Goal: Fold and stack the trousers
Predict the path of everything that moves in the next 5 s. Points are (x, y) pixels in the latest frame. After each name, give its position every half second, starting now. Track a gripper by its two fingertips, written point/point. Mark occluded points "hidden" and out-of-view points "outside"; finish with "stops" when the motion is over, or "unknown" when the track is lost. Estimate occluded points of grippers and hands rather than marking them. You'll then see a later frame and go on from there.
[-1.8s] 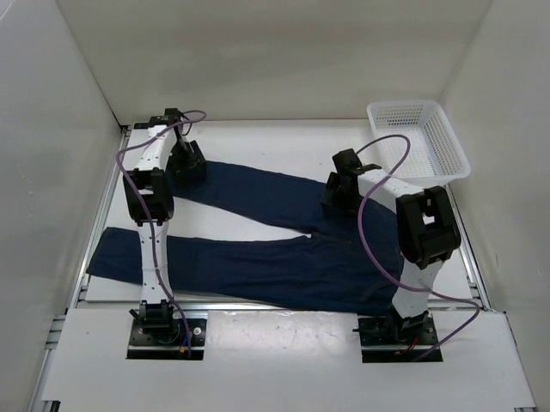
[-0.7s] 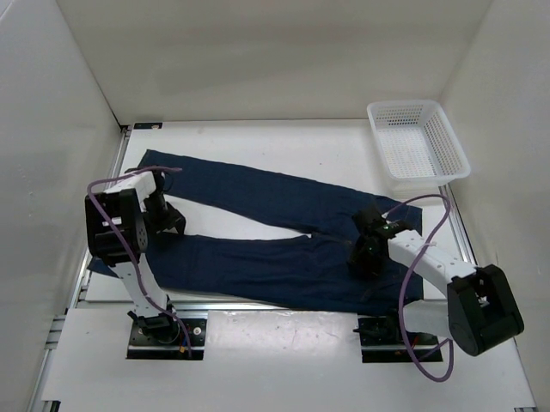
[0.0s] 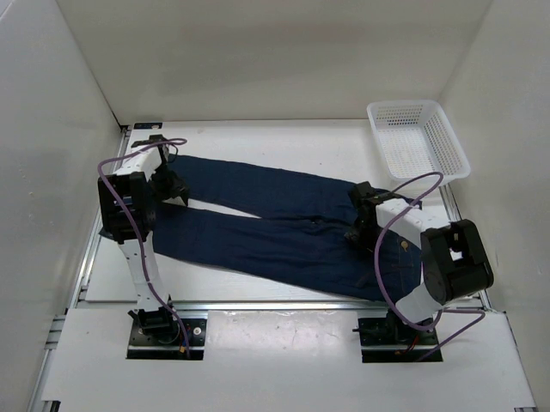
robot's left gripper: (171, 215)/(185, 205) (167, 213)/(183, 202) (121, 242)/(127, 233) (123, 248)/(127, 242) (126, 247)/(135, 237) (120, 242)/(133, 226) (125, 246)/(138, 231) (133, 237)/(133, 237) (133, 237)/(133, 237) (151, 224)/(162, 215) (173, 226)/(184, 220)
robot's right gripper: (353, 246)/(365, 254) (363, 228)/(377, 238) (367, 211)/(386, 227) (371, 218)/(391, 233) (373, 220)/(393, 236) (374, 221)/(395, 237) (374, 222)/(395, 238) (376, 219)/(396, 235) (369, 240)/(388, 256) (363, 291)/(367, 296) (372, 267)/(375, 273)

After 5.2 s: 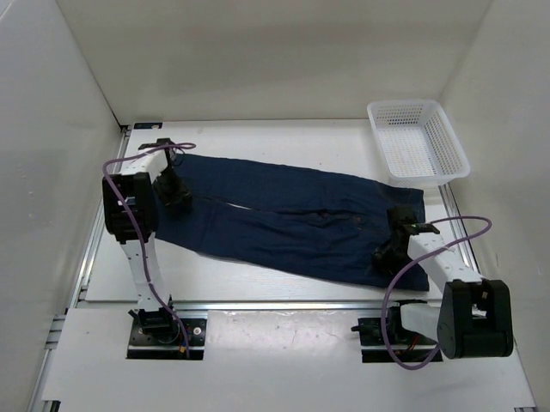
robot's left gripper: (178, 218)/(189, 212) (164, 210)/(170, 206) (131, 240)/(142, 226) (139, 228)/(139, 228) (135, 221)/(135, 221) (141, 214)/(141, 214) (141, 214)/(141, 214) (135, 203)/(135, 203) (135, 204)/(135, 204) (134, 201)/(134, 201) (128, 197)/(128, 197)
robot's right gripper: (376, 264)/(380, 269) (385, 251)/(393, 262) (383, 253)/(393, 264) (382, 251)/(392, 262) (373, 264)/(386, 282) (371, 276)/(379, 293) (379, 288)/(379, 288) (381, 266)/(388, 278) (372, 277)/(378, 289) (377, 280)/(377, 280) (402, 251)/(402, 251)

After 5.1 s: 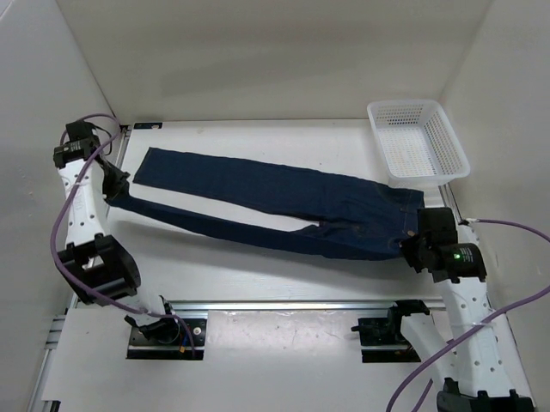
dark blue trousers: (284, 209) (284, 204) (297, 201) (299, 200) (301, 200) (301, 200) (301, 200) (303, 203) (305, 214) (303, 228) (303, 228)
robot's left gripper: (126, 195)/(126, 195) (131, 166)/(131, 166) (141, 164)/(141, 164) (148, 150)/(156, 143) (157, 137)/(160, 135) (143, 198)/(158, 185) (157, 187)/(160, 184) (160, 184)/(160, 184) (158, 203)/(158, 203) (144, 200)/(155, 191) (125, 198)/(134, 190)
robot's right gripper: (405, 250)/(405, 250) (402, 209)/(402, 209) (395, 189)/(395, 189) (392, 180)/(396, 184) (395, 194)/(410, 211) (388, 229)/(397, 249) (396, 233)/(403, 251) (404, 243)/(404, 243) (421, 250)/(421, 250) (422, 245)/(432, 272) (423, 237)/(435, 264)

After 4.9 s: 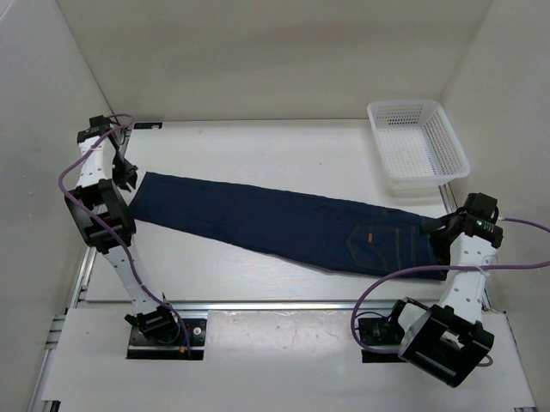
dark blue trousers: (303, 228) (303, 228) (300, 228) (291, 228) (299, 231) (308, 232) stops
robot's left gripper: (131, 191)/(133, 188) (134, 218)/(144, 209) (140, 210)/(140, 210) (121, 189)/(121, 189) (163, 163)/(163, 163) (248, 214)/(259, 212) (262, 224)/(271, 226) (263, 237)/(268, 238) (265, 247)/(278, 252) (265, 251)/(273, 253) (264, 249)/(271, 252)
robot's right gripper: (424, 237)/(436, 264) (421, 237)/(432, 261) (420, 237)/(431, 260) (418, 234)/(429, 258) (417, 231)/(428, 255) (415, 232)/(426, 256) (412, 232)/(423, 255) (410, 230)/(421, 253) stops

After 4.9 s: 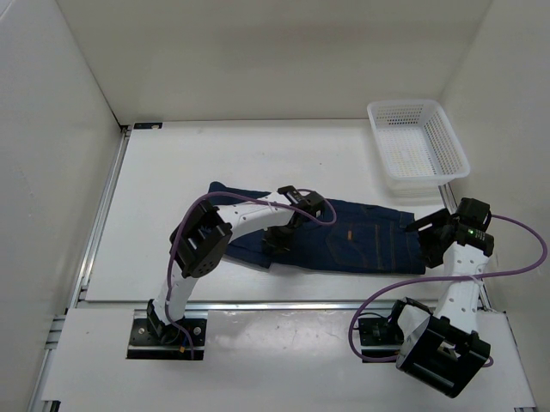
robot's left gripper: (264, 249)/(272, 252) (264, 250)/(264, 250) (262, 249)/(262, 249) (267, 242)/(284, 249) (265, 244)/(277, 248) (259, 247)/(273, 252) (267, 240)/(268, 240) (272, 210)/(273, 210) (269, 218)/(293, 222) (180, 207)/(200, 198) (188, 221)/(208, 213)

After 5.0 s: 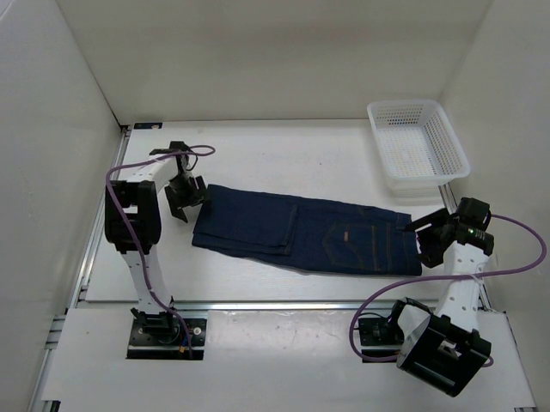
dark blue trousers: (305, 233) (305, 233) (266, 222) (257, 219) (274, 224) (284, 227) (287, 228) (287, 228) (288, 225) (302, 222) (309, 221)
robot's left gripper: (188, 221)/(208, 213) (203, 221)/(203, 221) (172, 173)/(172, 173) (229, 174)/(229, 174) (284, 195)/(284, 195) (316, 204)/(322, 203) (287, 196)/(295, 194) (241, 177)/(249, 175) (238, 183)/(246, 181) (241, 199)/(248, 198) (270, 238)/(271, 238)
robot's right gripper: (406, 231)/(417, 254) (406, 231)/(417, 254) (404, 230)/(414, 253) (403, 229)/(414, 252) (403, 228)/(414, 251) (403, 229)/(414, 252) (379, 227)/(388, 237) (324, 233)/(340, 238) (322, 227)/(322, 227) (344, 206)/(344, 206) (350, 204)/(369, 210)

